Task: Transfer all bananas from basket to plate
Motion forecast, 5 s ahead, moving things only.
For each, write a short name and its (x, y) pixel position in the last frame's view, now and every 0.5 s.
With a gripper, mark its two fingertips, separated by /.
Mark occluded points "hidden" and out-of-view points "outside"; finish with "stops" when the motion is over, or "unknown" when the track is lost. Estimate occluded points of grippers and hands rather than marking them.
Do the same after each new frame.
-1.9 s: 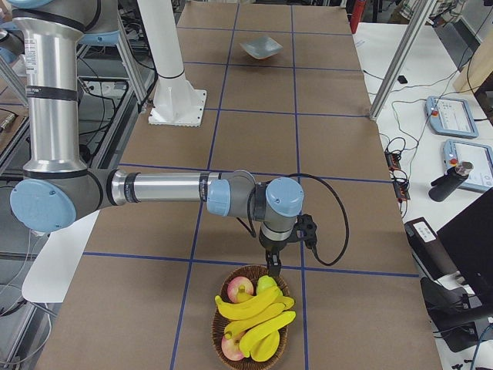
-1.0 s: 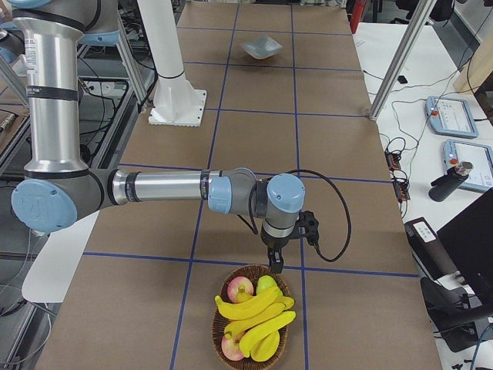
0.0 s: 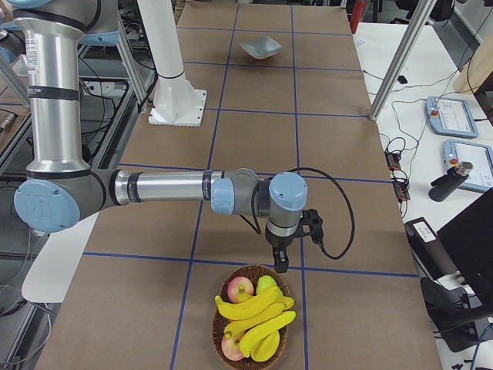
curved yellow banana: (248, 307) (248, 307) (248, 307) (248, 307) (248, 307) (248, 307) (248, 307) (248, 307) (247, 306) (254, 292) (272, 240)
robot's right gripper: (273, 239)/(278, 267) (271, 243)/(276, 271) (271, 257)/(278, 284) (273, 276)/(281, 302) (271, 274)/(280, 299) (267, 278)/(276, 302) (265, 282)/(273, 306) (266, 288)/(272, 307) (269, 291)/(274, 302) (274, 291)/(278, 302) (299, 258)/(305, 268)

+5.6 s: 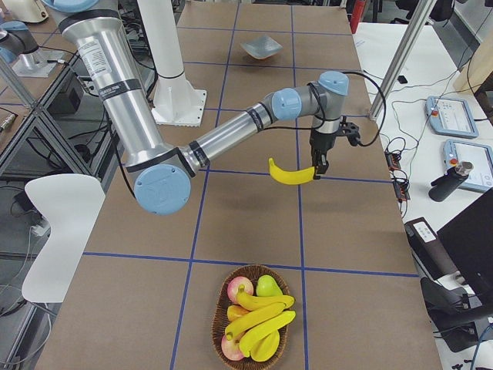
curved yellow banana: (294, 176) (283, 131) (278, 112) (274, 96) (271, 86) (269, 83) (267, 80) (265, 78) stops
robot's left gripper: outside outside/(284, 1) (287, 22)/(290, 25) (279, 43)/(284, 45) (265, 60)/(269, 60) (256, 69)/(260, 70) (255, 72)/(259, 72) (255, 74)/(259, 74) (255, 78)/(258, 78) stops
robot's right gripper: (314, 171)/(316, 178) (299, 125)/(298, 132) (292, 97)/(290, 104) (288, 86)/(286, 94) (286, 82)/(284, 89) (285, 79)/(284, 86) (282, 75)/(280, 83) (278, 71)/(276, 79) (277, 71)/(276, 78) (278, 68)/(276, 78) (281, 61)/(277, 79)

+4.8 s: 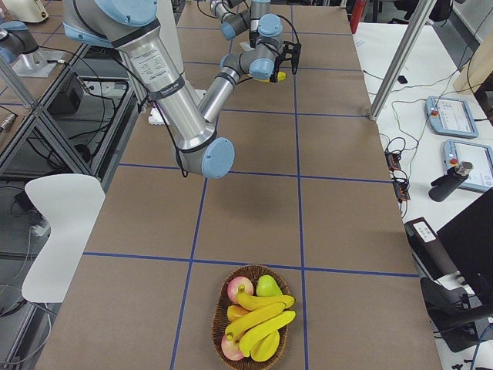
curved yellow banana: (265, 77) (263, 71) (261, 65) (262, 56) (264, 45) (267, 35) (267, 37) (266, 39) (264, 40) (262, 44) (262, 45)
robot's left gripper: (255, 78)/(257, 78) (256, 78)/(258, 78) (255, 72)/(257, 73) (255, 54)/(258, 55) (258, 39)/(262, 40) (256, 37)/(261, 38) (256, 38)/(261, 40) (256, 40)/(261, 43) (254, 39)/(259, 42) (255, 33)/(264, 38) (269, 19)/(277, 23)
robot's right gripper: (280, 62)/(276, 79) (286, 60)/(281, 79) (299, 74)/(292, 93) (301, 95)/(296, 114) (301, 105)/(297, 124) (301, 107)/(297, 127) (301, 107)/(297, 127) (301, 107)/(297, 127) (301, 108)/(297, 127) (301, 120)/(299, 140) (305, 162)/(307, 183)

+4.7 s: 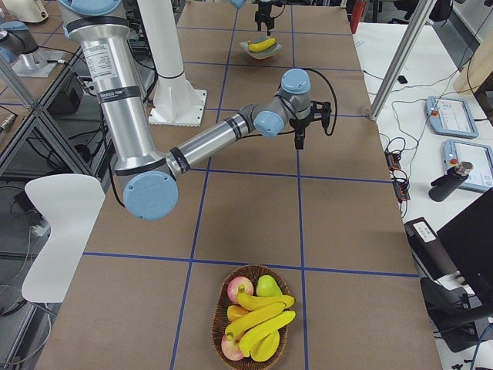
robot's left gripper: (260, 29)/(268, 34) (272, 17)/(279, 20) (274, 16)/(281, 19) stops
robot's right gripper: (303, 129)/(301, 149) (305, 179)/(308, 201) (302, 221)/(307, 245) (295, 245)/(300, 271) (288, 266)/(294, 293) (287, 282)/(293, 309) (281, 287)/(286, 315) (272, 292)/(276, 320) (269, 297)/(273, 322) (269, 301)/(273, 322) (272, 304)/(274, 317)

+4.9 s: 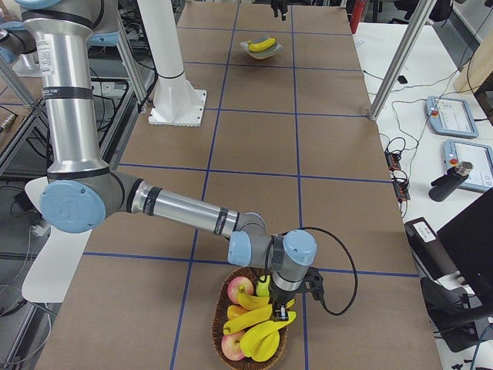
straighter yellow banana: (253, 318) (253, 312) (256, 302) (282, 243) (302, 187) (294, 146) (285, 106) (279, 96) (273, 86) (269, 79) (268, 79)
robot's left gripper: (276, 16)/(283, 20) (276, 16)/(283, 20) (276, 16)/(283, 20) (282, 19)/(288, 22) (285, 32)/(290, 35) (280, 49)/(287, 51) (272, 59)/(279, 60) (263, 68)/(269, 67) (259, 73)/(264, 72) (257, 75)/(262, 75) (256, 77)/(260, 77)
robot's right gripper: (271, 304)/(273, 317) (276, 301)/(278, 314) (278, 290)/(280, 304) (304, 245)/(306, 258) (318, 173)/(320, 182) (310, 130)/(310, 138) (299, 100)/(298, 108) (288, 85)/(286, 93) (281, 77)/(278, 84) stops

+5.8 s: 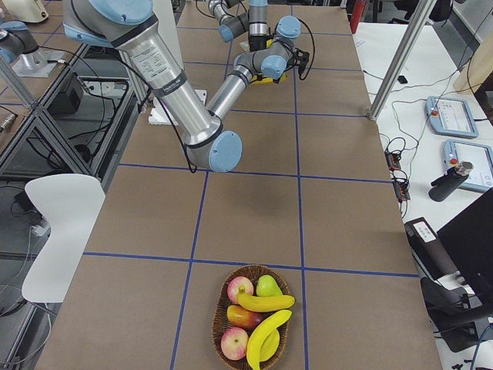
straighter yellow banana: (267, 79) (267, 84) (266, 83) (263, 71) (266, 57) (274, 42) (273, 42) (270, 46) (268, 49) stops
robot's left gripper: (256, 80)/(259, 80) (256, 80)/(258, 80) (256, 80)/(259, 80) (256, 72)/(259, 72) (259, 51)/(264, 51) (263, 35)/(269, 35) (263, 34)/(269, 33) (263, 36)/(269, 36) (260, 35)/(271, 35) (261, 34)/(273, 34) (268, 32)/(279, 35)
robot's right gripper: (278, 74)/(276, 82) (279, 72)/(275, 84) (281, 68)/(276, 85) (291, 73)/(283, 91) (298, 82)/(290, 99) (300, 84)/(292, 102) (300, 86)/(292, 104) (299, 88)/(291, 105) (299, 89)/(291, 106) (301, 102)/(295, 121) (293, 158)/(292, 178)

